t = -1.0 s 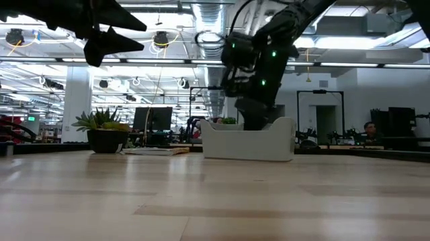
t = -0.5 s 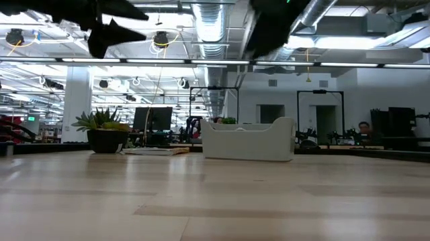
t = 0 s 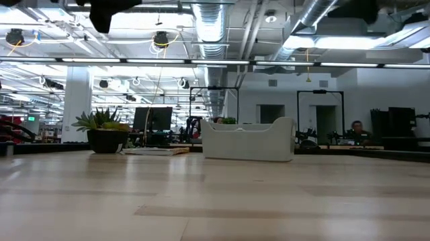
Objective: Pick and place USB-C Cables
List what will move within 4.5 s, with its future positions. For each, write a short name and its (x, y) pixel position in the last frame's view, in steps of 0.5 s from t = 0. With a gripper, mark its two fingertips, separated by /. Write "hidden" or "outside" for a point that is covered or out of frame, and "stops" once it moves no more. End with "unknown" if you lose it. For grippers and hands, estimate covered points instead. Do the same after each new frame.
robot's left gripper: (143, 1)/outside (123, 22)/(114, 2) (111, 57)/(101, 39) (104, 51)/(90, 33) (107, 55)/(96, 38) stops
robot's right gripper: outside/(324, 13) (340, 25)/(337, 48) (339, 47)/(336, 66) (333, 65)/(337, 81) stops

